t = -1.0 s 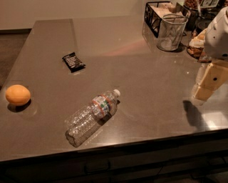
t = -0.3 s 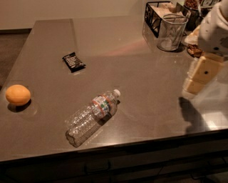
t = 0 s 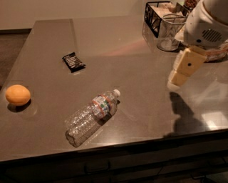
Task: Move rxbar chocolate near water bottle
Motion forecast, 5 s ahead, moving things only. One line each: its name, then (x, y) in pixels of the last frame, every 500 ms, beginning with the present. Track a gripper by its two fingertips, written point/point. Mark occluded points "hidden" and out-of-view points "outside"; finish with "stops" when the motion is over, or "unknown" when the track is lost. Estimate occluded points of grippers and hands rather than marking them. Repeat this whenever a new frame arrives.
robot gripper: (172, 87)/(177, 37) (145, 78)/(159, 34) (122, 73)/(141, 34) (99, 71)/(124, 35) (77, 68)/(106, 36) (66, 71)/(97, 43) (64, 72)/(93, 45) (63, 72)/(90, 47) (63, 74)/(89, 50) (65, 73)/(84, 57) (67, 71)/(80, 59)

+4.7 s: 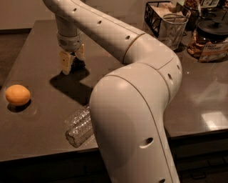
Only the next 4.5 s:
black rxbar chocolate bar: (74, 62) (73, 63) (72, 63) (69, 71) (63, 82) (60, 87) (57, 92) (54, 96) (53, 98) (53, 99)
robot gripper: (66, 73)/(82, 59) (68, 70)/(80, 59) (70, 67)/(77, 59) (68, 75)/(74, 66) (64, 85)/(69, 75) (62, 88)/(67, 79) (60, 92)/(64, 83) (58, 95)/(62, 86) (56, 98)/(61, 86) (55, 100)/(61, 85)

